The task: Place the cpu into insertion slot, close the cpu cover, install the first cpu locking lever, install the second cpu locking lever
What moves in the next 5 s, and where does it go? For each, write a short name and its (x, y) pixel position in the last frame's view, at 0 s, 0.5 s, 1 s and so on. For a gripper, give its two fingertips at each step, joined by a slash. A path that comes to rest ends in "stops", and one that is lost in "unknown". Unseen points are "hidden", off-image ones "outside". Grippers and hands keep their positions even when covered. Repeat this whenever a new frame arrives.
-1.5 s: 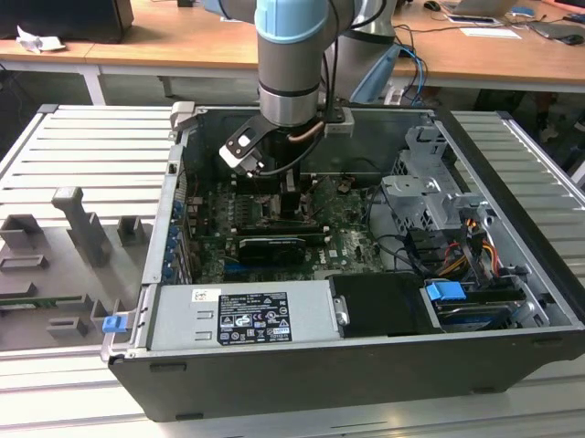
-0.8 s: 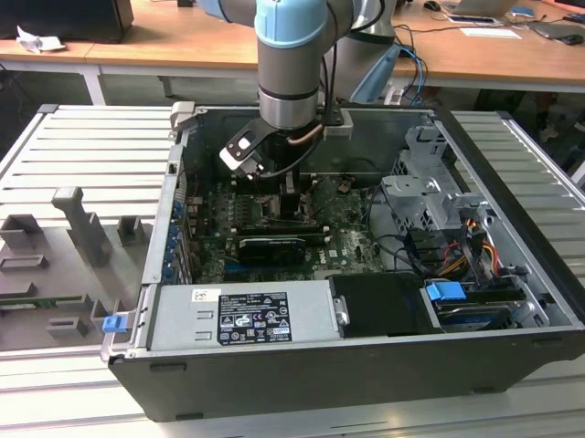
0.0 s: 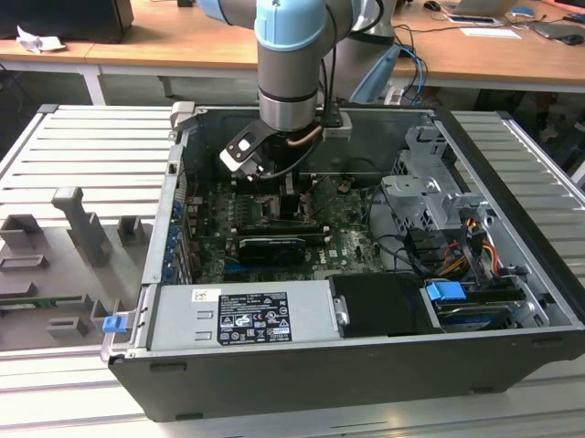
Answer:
gripper: (288, 223)/(285, 203) (287, 223)/(285, 204) (288, 224)/(285, 202) (288, 224)/(285, 204) (288, 224)/(286, 202) (288, 224)/(286, 202) (288, 219)/(286, 201) (288, 214)/(287, 206) (287, 209)/(287, 209) stops

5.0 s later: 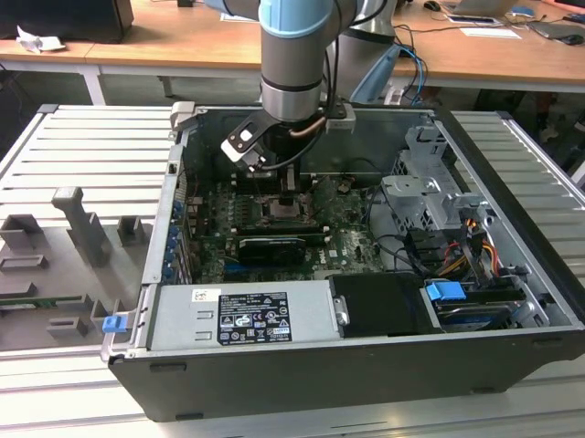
gripper: (287, 208)/(287, 207) (287, 207)/(287, 207) (287, 207)/(287, 206) (287, 206)/(287, 206) (287, 206)/(287, 205) (287, 205)/(287, 205) (288, 204)/(288, 203) (288, 203)/(288, 202) (288, 201)/(288, 201) (288, 200)/(288, 200) (288, 195)/(288, 195)

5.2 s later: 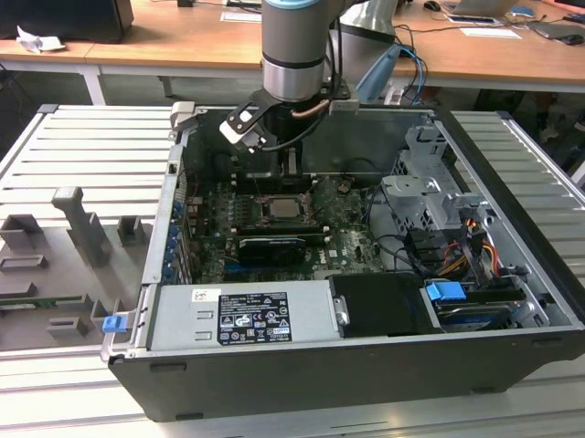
gripper: (288, 195)/(288, 194) (288, 191)/(288, 191) (289, 189)/(288, 189) (289, 188)/(289, 188) (289, 186)/(289, 185) (289, 183)/(289, 183) (289, 181)/(289, 181) (289, 177)/(289, 177) (289, 173)/(289, 173) (290, 170)/(289, 170) (290, 168)/(290, 168)

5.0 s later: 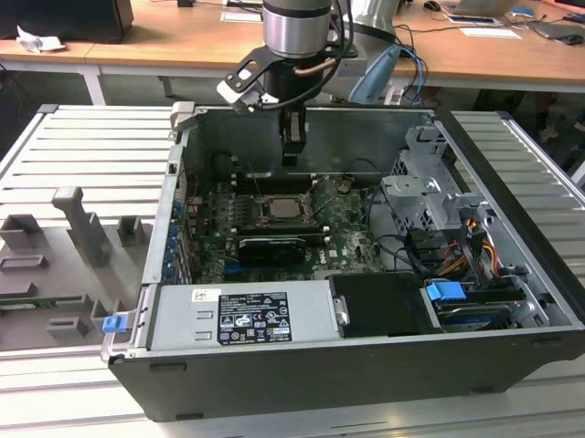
gripper: (290, 168)/(290, 168) (290, 168)/(290, 167) (290, 166)/(290, 166) (290, 165)/(290, 165) (290, 161)/(290, 160) (307, 162)/(307, 162) (309, 164)/(309, 164) (309, 168)/(309, 168) (313, 170)/(313, 170) (321, 175)/(321, 175) (336, 180)/(336, 180)

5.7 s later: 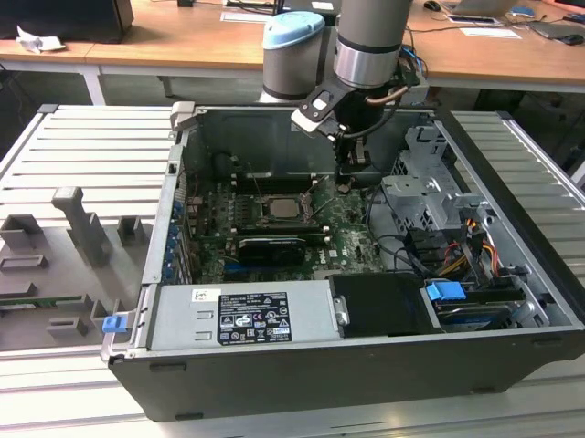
gripper: (344, 186)/(344, 186) (346, 191)/(346, 190) (344, 192)/(344, 192) (344, 192)/(344, 192) (342, 192)/(342, 192) (339, 192)/(339, 192) (335, 192)/(335, 192) (333, 192)/(333, 192) (331, 192)/(331, 192) stops

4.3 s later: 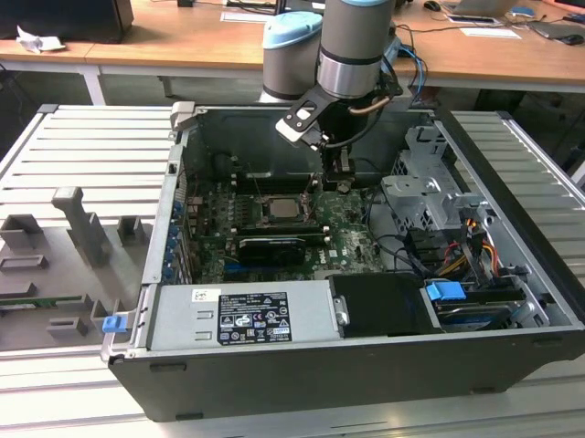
metal CPU socket cover: (312, 193) (311, 193) (310, 193) (310, 193) (309, 193) (308, 193) (301, 196) (289, 206) stops
gripper: (330, 192)/(330, 192) (329, 192)/(329, 192) (327, 193)/(327, 192) (326, 193)/(326, 192) (325, 193)/(325, 193) (323, 193)/(323, 193) (319, 194)/(319, 193) (313, 195)/(313, 195) (302, 200)/(302, 199) (292, 205)/(292, 205) (282, 209)/(282, 209)

